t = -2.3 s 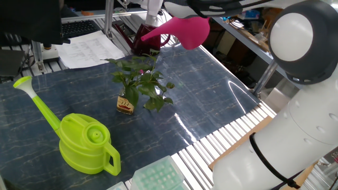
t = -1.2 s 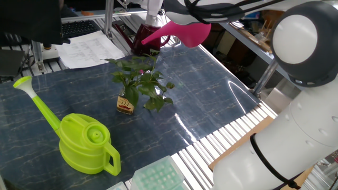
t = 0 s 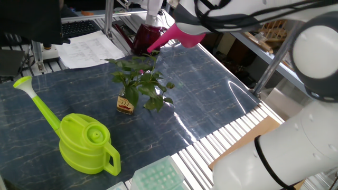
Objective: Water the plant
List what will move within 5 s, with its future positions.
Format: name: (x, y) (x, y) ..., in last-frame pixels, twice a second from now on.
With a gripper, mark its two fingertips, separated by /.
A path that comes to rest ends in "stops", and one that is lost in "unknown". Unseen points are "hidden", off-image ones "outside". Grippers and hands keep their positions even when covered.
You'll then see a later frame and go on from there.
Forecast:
pink watering can: (184, 30) (183, 30) (181, 29) (179, 27) (175, 26) (172, 23) (169, 22) (165, 22) (162, 21) stops
gripper: (196, 9)/(192, 7) (197, 11)/(192, 8) (195, 9)/(191, 7) (192, 7)/(188, 5) (189, 6)/(185, 3) (187, 6)/(183, 3) (185, 7)/(181, 4) (182, 7)/(179, 5) (179, 4)/(175, 2) stops

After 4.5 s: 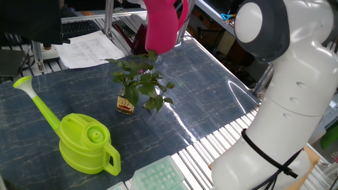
pink watering can: (161, 20) (161, 19) (160, 19) (159, 19) (152, 19) (142, 18) (134, 16) (128, 17) (126, 20) (126, 21) (126, 23)
gripper: (178, 3)/(174, 0) (178, 3)/(174, 0) (177, 2)/outside (177, 1)/outside outside outside outside outside outside stops

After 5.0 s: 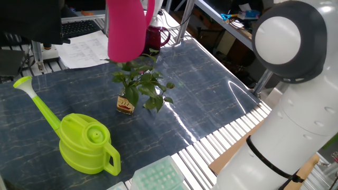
pink watering can: (126, 23) (120, 24) (106, 29) (89, 36) (71, 42) (70, 46) (68, 52) (68, 55) (68, 56) (66, 57) (61, 60)
gripper: outside outside outside (104, 4)/(100, 0) (95, 17)/(90, 14) (91, 27)/(87, 23) (90, 34)/(86, 30) (89, 35)/(85, 31) (90, 36)/(86, 32) (89, 37)/(84, 33) (86, 40)/(81, 36)

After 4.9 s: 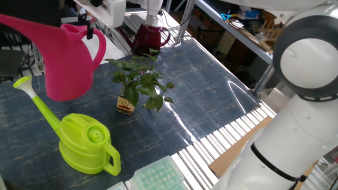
pink watering can: (62, 59) (58, 67) (54, 76) (51, 82) (52, 86) (54, 90) stops
gripper: (88, 37)/(83, 33) (83, 44)/(78, 40) (74, 54)/(70, 50) (70, 61)/(65, 58) (70, 67)/(66, 63) (71, 68)/(66, 64) (71, 68)/(66, 64) (75, 72)/(62, 61) (79, 70)/(60, 57) (87, 63)/(66, 51) (98, 54)/(74, 44)

